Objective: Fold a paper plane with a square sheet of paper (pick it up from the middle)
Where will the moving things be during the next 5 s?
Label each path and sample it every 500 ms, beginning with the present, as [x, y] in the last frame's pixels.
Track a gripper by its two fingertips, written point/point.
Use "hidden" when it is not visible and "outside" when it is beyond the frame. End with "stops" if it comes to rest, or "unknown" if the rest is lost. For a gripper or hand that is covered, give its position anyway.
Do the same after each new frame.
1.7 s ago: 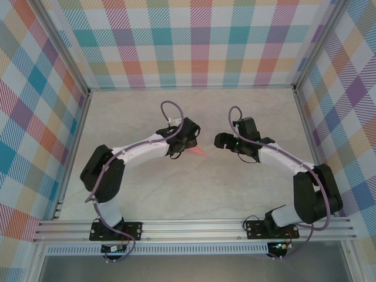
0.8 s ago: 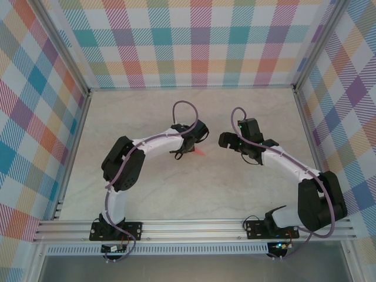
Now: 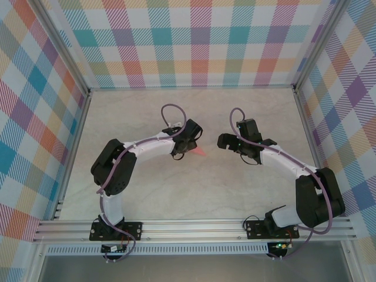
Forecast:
pink paper plane: [187, 145] [187, 145] [187, 144] [185, 144] [194, 144] [202, 150] [203, 154] stops
robot's left gripper: [176, 147]/[189, 142] [175, 143]/[186, 139] [176, 143]/[181, 141] [176, 138]/[176, 138] [186, 135]/[186, 135] [196, 146]/[196, 146] [196, 149]/[196, 149] stops
robot's right gripper: [221, 141]/[239, 145] [221, 142]/[238, 146] [220, 143]/[238, 147] [220, 143]/[237, 148] [220, 143]/[237, 147] [217, 147]/[230, 151] [204, 158]/[214, 159] [199, 162]/[208, 162] [197, 162]/[207, 162] [199, 163]/[205, 163] [202, 163]/[204, 163]

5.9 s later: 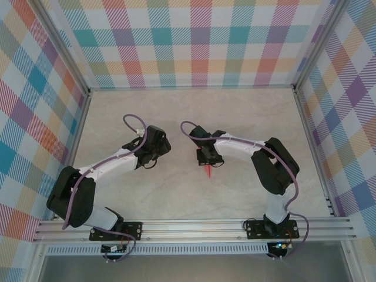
pink paper plane: [206, 155] [206, 156] [203, 149] [199, 145] stops
robot's left gripper: [153, 150]/[165, 145] [153, 150]/[164, 144] [151, 154]/[163, 148] [149, 155]/[162, 149] [140, 153]/[154, 146] [111, 144]/[132, 134] [99, 152]/[119, 143] [110, 145]/[130, 141] [118, 141]/[137, 138] [120, 138]/[140, 136] [121, 139]/[140, 138]
robot's right gripper: [207, 162]/[208, 161] [206, 163]/[208, 163] [203, 154]/[204, 154] [198, 152]/[200, 152] [196, 133]/[208, 132] [245, 124]/[267, 129] [266, 144]/[287, 151] [254, 138]/[275, 141] [250, 134]/[271, 135] stops

